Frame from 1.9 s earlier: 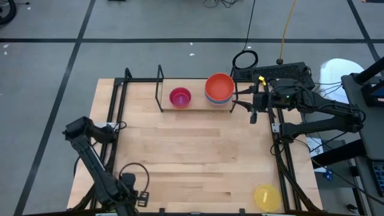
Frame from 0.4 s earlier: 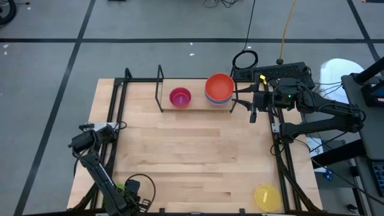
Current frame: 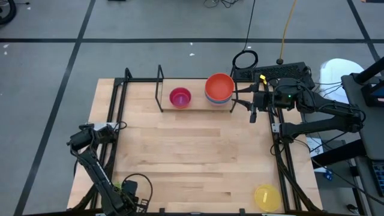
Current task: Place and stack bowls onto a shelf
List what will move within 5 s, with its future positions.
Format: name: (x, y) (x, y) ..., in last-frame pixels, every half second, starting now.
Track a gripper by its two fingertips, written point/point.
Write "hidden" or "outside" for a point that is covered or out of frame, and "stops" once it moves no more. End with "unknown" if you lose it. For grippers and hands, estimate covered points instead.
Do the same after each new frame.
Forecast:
green translucent bowl: (122, 195) (122, 195) (122, 195) (129, 186) (145, 154) (161, 109) (174, 85) (179, 92) stops
robot's left gripper: (128, 202)/(131, 203) (125, 202)/(129, 203) (128, 201)/(131, 201) (135, 196)/(135, 196) (153, 154)/(153, 154) (171, 102)/(171, 102) (185, 93)/(185, 93) (187, 102)/(187, 102) (186, 101)/(186, 101) (185, 105)/(185, 105) (187, 101)/(187, 102)

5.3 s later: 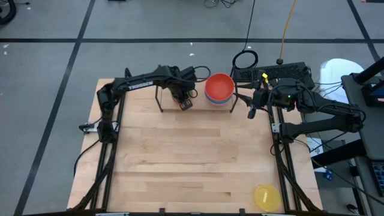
yellow translucent bowl: (267, 197) (267, 197) (267, 197) (267, 197) (267, 197) (267, 197) (265, 194) (251, 175) (228, 134) (201, 103) (186, 93)
robot's left gripper: (184, 99)/(185, 100) (178, 92)/(178, 93) (167, 92)/(168, 93) (164, 94)/(164, 95) (159, 97)/(159, 98) (159, 97)/(159, 98) (159, 97)/(160, 98) (153, 99)/(154, 101) (145, 96)/(145, 97) (133, 90)/(134, 92) (130, 88)/(131, 90)
robot's right gripper: (234, 93)/(235, 87) (239, 104)/(240, 98) (258, 140)/(257, 135) (269, 167)/(268, 162) (264, 188)/(262, 183) (264, 188)/(263, 183) (263, 186)/(263, 185) (250, 167)/(250, 167) (230, 124)/(230, 124) (204, 89)/(204, 89) (186, 81)/(186, 81)

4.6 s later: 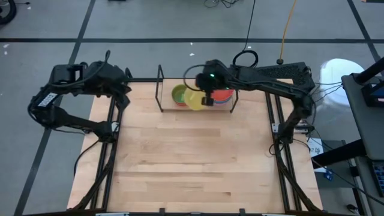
yellow translucent bowl: (196, 98) (184, 91) (186, 91) (185, 93) stops
small black camera: hidden (192, 210) (193, 203) (190, 203) (187, 203) hidden hidden hidden hidden hidden hidden
robot's left gripper: (131, 89)/(132, 90) (130, 88)/(131, 90) (130, 88)/(131, 90) (130, 88)/(131, 90) (130, 88)/(131, 90) (127, 84)/(127, 86) (113, 80)/(114, 81) (88, 80)/(88, 82) (67, 85)/(68, 86) (62, 89)/(62, 89) (49, 93)/(50, 94)
robot's right gripper: (199, 86)/(199, 86) (185, 80)/(185, 80) (186, 80)/(186, 80) (185, 82)/(185, 82) (183, 82)/(183, 78) (187, 84)/(187, 79) (218, 82)/(218, 76) (266, 85)/(266, 78) (300, 93)/(300, 86) (311, 91)/(311, 91) (301, 101)/(301, 101)

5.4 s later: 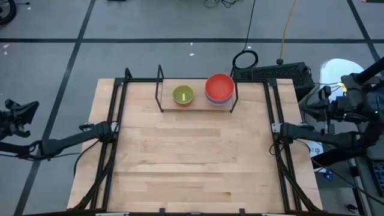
robot's left gripper: (40, 100)/(41, 101) (40, 109)/(41, 110) (56, 111)/(57, 111) (75, 104)/(76, 105) (95, 101)/(96, 102) (112, 98)/(112, 99) (129, 99)/(129, 100) (141, 101)/(142, 102) (146, 103)/(147, 104) (152, 116)/(152, 117) (153, 135)/(153, 136)
robot's right gripper: (298, 107)/(298, 107) (285, 110)/(285, 110) (266, 111)/(266, 111) (253, 113)/(253, 113) (244, 119)/(244, 119) (241, 121)/(241, 121) (240, 121)/(240, 121) (240, 121)/(240, 121) (240, 122)/(240, 122) (240, 119)/(240, 119) (240, 124)/(240, 124)

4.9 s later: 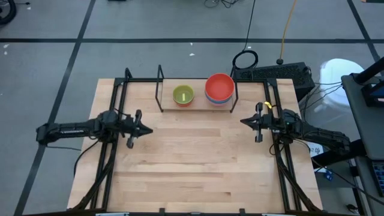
robot's left gripper: (154, 131)/(153, 132) (149, 147)/(148, 148) (147, 150)/(146, 151) stops
robot's right gripper: (240, 122)/(240, 122) (240, 136)/(240, 136) (241, 143)/(241, 143) stops

